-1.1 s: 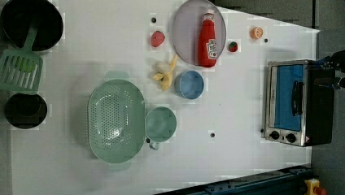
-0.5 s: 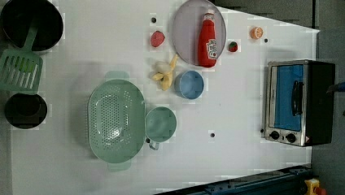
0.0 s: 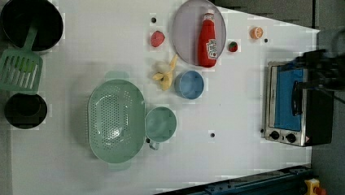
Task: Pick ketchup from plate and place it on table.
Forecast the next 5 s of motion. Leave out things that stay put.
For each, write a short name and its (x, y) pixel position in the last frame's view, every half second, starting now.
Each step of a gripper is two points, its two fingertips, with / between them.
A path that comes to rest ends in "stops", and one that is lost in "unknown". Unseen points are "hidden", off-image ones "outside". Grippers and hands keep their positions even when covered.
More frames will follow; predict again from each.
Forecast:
red ketchup bottle: (208, 41) (208, 41) (207, 41) (203, 37) (208, 35) (215, 33) (265, 35) (296, 57) (271, 86) (245, 91) (232, 91)
black robot gripper: (280, 69)/(298, 86) (234, 71)/(254, 79) (215, 55)/(232, 59) (197, 52)/(206, 53) (199, 51)/(206, 51) (207, 50)/(214, 50) (254, 51)/(263, 50) (283, 73)/(295, 73) (259, 101)/(269, 100) (234, 105)/(243, 104) (235, 97)/(249, 101)

